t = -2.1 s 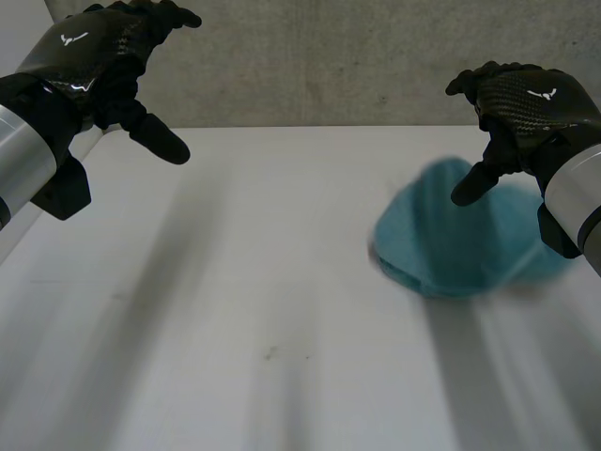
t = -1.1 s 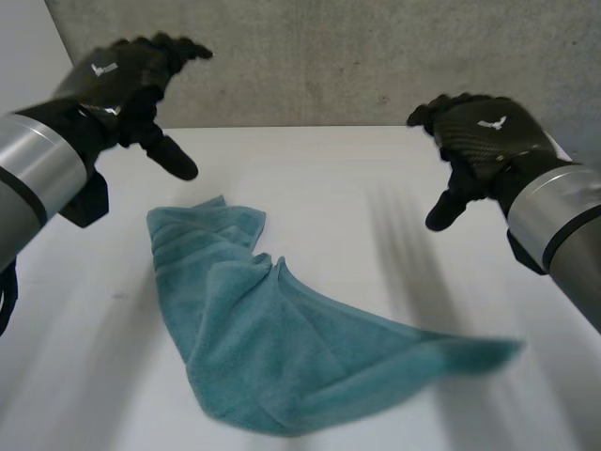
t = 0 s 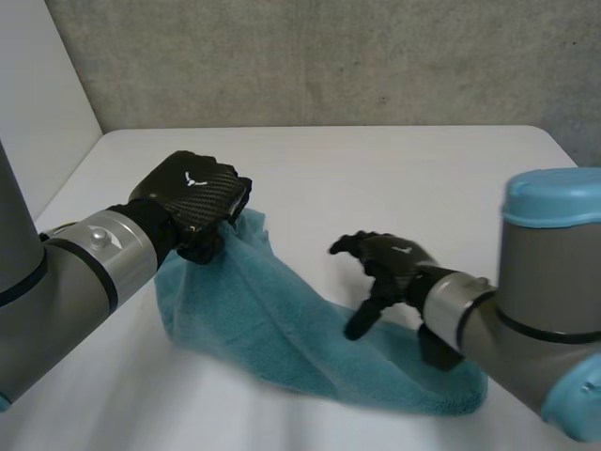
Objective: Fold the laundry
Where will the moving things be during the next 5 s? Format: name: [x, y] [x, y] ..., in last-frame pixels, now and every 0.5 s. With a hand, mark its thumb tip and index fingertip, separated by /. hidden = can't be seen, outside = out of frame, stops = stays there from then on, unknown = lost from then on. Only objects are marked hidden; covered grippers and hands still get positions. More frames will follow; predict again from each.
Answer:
teal towel: [296, 327] [275, 190] [280, 179] [303, 282] [300, 278] [301, 278] [306, 279] [309, 281] [304, 278] stops
left robot hand: [216, 246]/[242, 205] [228, 148]/[247, 100] [258, 164]/[272, 93] [236, 294]/[256, 204] [150, 320]/[178, 252] [150, 307]/[171, 266] [154, 279]/[164, 260] [148, 255]/[158, 236] [143, 230]/[150, 212] [142, 227]/[148, 209] [140, 224]/[146, 207]
right robot hand: [349, 335]/[331, 251] [373, 185]/[358, 126] [420, 162]/[406, 121] [467, 270]/[452, 232] [464, 281]/[446, 241] [465, 281]/[448, 242] [465, 275]/[435, 222] [439, 270]/[392, 207] [386, 276]/[340, 240] [373, 282]/[333, 255] [396, 257]/[359, 232]

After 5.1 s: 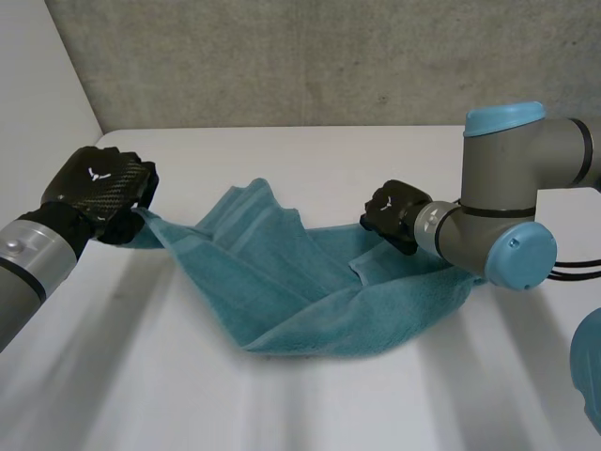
teal towel: [304, 276] [304, 276] [303, 276] [305, 275] [321, 271] [323, 141] [315, 129] [313, 215] [312, 222] [312, 221] [321, 219]
left robot hand: [139, 224]/[146, 206] [139, 224]/[145, 205] [138, 224]/[144, 205] [137, 228]/[143, 209] [131, 248]/[138, 231] [127, 260]/[135, 244] [132, 220]/[136, 201] [129, 222]/[132, 203] [125, 225]/[127, 206] [126, 246]/[133, 224] [137, 273]/[141, 244]
right robot hand: [402, 251]/[365, 225] [397, 253]/[364, 230] [391, 256]/[363, 234] [402, 253]/[378, 232] [480, 229]/[458, 205] [526, 214]/[505, 188] [485, 241]/[473, 205] [483, 266]/[468, 219] [489, 288]/[463, 241] [511, 261]/[498, 229] [546, 243]/[546, 220]

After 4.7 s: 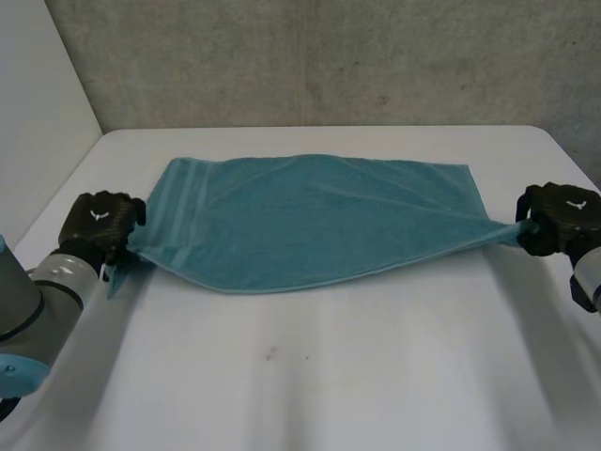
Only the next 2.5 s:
teal towel: [312, 220] [323, 213] [321, 209] [328, 289] [322, 269] [317, 249]
left robot hand: [128, 259]/[137, 235] [122, 256]/[127, 225] [61, 182]/[71, 152] [100, 241]/[109, 221] [98, 268]/[107, 244] [96, 295]/[106, 268]
right robot hand: [523, 241]/[522, 216] [554, 243]/[554, 221] outside [581, 239]/[560, 211] [573, 256]/[551, 225] [565, 273]/[542, 240]

